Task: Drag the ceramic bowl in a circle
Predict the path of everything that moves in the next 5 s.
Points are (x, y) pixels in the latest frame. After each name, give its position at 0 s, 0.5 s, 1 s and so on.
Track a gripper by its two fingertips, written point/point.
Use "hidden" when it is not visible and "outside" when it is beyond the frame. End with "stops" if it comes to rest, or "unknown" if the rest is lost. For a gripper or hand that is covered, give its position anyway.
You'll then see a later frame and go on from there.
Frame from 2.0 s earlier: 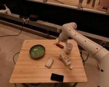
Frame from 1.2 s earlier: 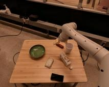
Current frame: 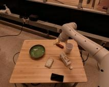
green ceramic bowl: (37, 52) (37, 52) (37, 52) (37, 52) (37, 52) (37, 52) (37, 52) (37, 52) (39, 51) (42, 51) (44, 57)
small white packet: (49, 63) (49, 63) (49, 63) (49, 63) (49, 63) (49, 63) (49, 63) (49, 63) (49, 63) (49, 63) (51, 66)
robot's right gripper: (65, 45)/(55, 45) (63, 43)/(53, 43) (54, 42)/(45, 44) (51, 45)/(42, 47) (51, 45)/(42, 48) (49, 46)/(40, 50) (46, 47)/(42, 49) (42, 47)/(41, 48) (44, 47)/(44, 47) (50, 48)/(50, 48) (52, 53)/(51, 53)

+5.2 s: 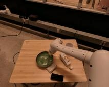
green ceramic bowl: (45, 60) (39, 60) (32, 57) (38, 49) (44, 51) (46, 61) (38, 62) (33, 57) (38, 51) (45, 53) (43, 54)
small white packet: (51, 68) (52, 68) (52, 68) (52, 68) (52, 68) (52, 69) (53, 70) stops
robot's right gripper: (51, 55)/(51, 55) (41, 54)/(40, 55) (38, 51)/(37, 51) (46, 44)/(45, 45) (52, 48)/(52, 48) (52, 55)/(52, 56) (44, 55)/(43, 56) (37, 51)/(37, 51) (45, 45)/(44, 46) (53, 49)/(53, 49) (54, 56)/(54, 56)

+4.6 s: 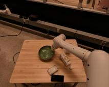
green ceramic bowl: (46, 53) (42, 55) (37, 56) (34, 57) (40, 58) (46, 58) (42, 61) (35, 61) (34, 55) (42, 50) (47, 55)
robot's right gripper: (54, 50)/(53, 50) (53, 56)/(52, 57) (41, 54)/(40, 55) (40, 49)/(39, 49) (49, 48)/(49, 48) (55, 52)/(54, 53) (49, 57)/(49, 57) (39, 53)/(39, 54) (38, 47)/(38, 47) (49, 44)/(49, 45) (56, 51)/(55, 51)

